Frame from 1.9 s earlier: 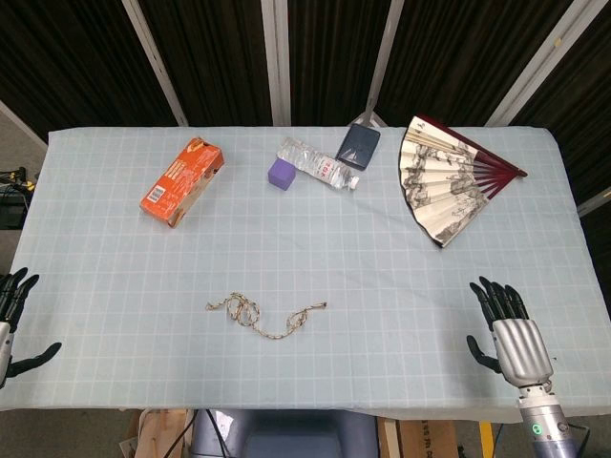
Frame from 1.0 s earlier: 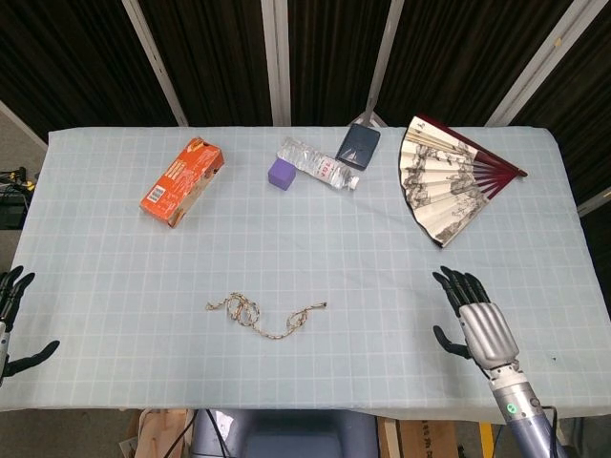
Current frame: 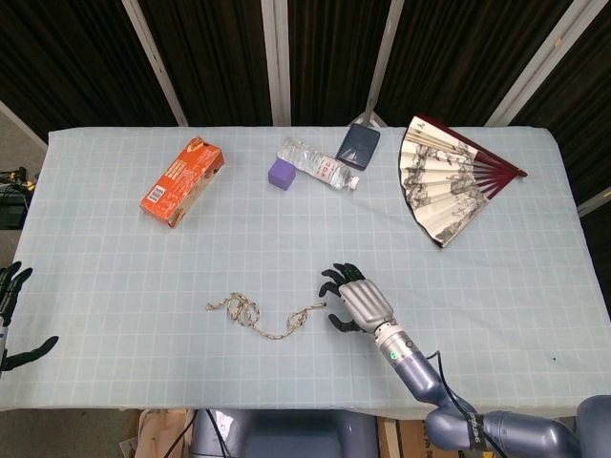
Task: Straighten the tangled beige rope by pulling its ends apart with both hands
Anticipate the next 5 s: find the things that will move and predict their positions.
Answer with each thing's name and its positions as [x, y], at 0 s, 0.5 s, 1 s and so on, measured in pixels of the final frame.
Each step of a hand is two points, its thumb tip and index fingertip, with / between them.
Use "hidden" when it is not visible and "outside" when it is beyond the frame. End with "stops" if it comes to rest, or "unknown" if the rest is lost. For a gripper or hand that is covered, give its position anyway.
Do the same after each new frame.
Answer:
beige rope: [264, 316] [264, 316] [264, 316] [264, 316] [264, 316] [265, 316] [265, 317] [268, 316] [270, 315] [273, 312] [276, 311]
left robot hand: [57, 337]/[32, 269] [60, 335]/[35, 267] [62, 334]/[37, 265] [64, 334]/[39, 265] [63, 333]/[38, 264] [63, 333]/[37, 264] [62, 332]/[37, 264] [63, 333]/[37, 265] [69, 335]/[44, 265] [84, 323]/[78, 275] [140, 300]/[144, 267]
right robot hand: [330, 315]/[320, 295] [323, 314]/[315, 297] [316, 313]/[311, 300] [313, 313]/[309, 304] [310, 312]/[307, 307] [309, 312]/[308, 307] [310, 313]/[310, 309] [318, 311]/[318, 307] [328, 306]/[328, 302] [338, 299]/[339, 296] [347, 299]/[348, 296]

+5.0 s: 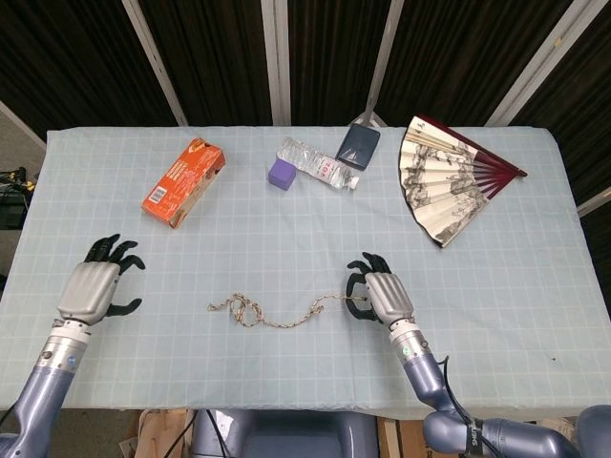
beige rope: [276, 311] [276, 311] [277, 311] [277, 311] [278, 310] [278, 310] [279, 309] [280, 308] [283, 300] [286, 292] [286, 288]
left robot hand: [140, 300]/[144, 267] [189, 303]/[194, 279] [206, 307]/[210, 291] [219, 308]/[221, 299] [221, 306]/[224, 300] [222, 304]/[225, 302] [222, 304]/[225, 302] [216, 301]/[218, 298] [200, 291]/[203, 289] [169, 281]/[173, 279] [137, 280]/[140, 277]
right robot hand: [347, 299]/[348, 296] [348, 299]/[349, 296] [350, 299]/[351, 296] [351, 298]/[352, 295] [352, 298]/[353, 295] [352, 298]/[353, 295] [353, 298]/[354, 295] [356, 297]/[357, 294] [370, 294]/[371, 290] [401, 289]/[402, 285] [423, 284]/[425, 281]

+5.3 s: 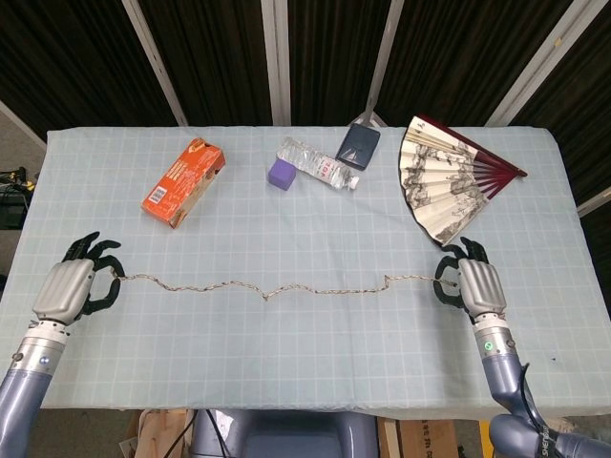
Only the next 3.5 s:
beige rope: [285, 286] [284, 289] [279, 290] [279, 294] [281, 299] [284, 304] stops
left robot hand: [117, 280]/[121, 277] [95, 284]/[99, 281] [88, 289]/[92, 286] [89, 294]/[93, 291] [94, 299]/[98, 296] [101, 305]/[104, 301] [104, 314]/[104, 295] [98, 317]/[95, 271]
right robot hand: [435, 281]/[437, 278] [447, 284]/[449, 281] [451, 289]/[453, 286] [454, 294]/[456, 292] [454, 299]/[456, 296] [454, 303]/[455, 297] [455, 303]/[454, 279] [459, 301]/[465, 258]

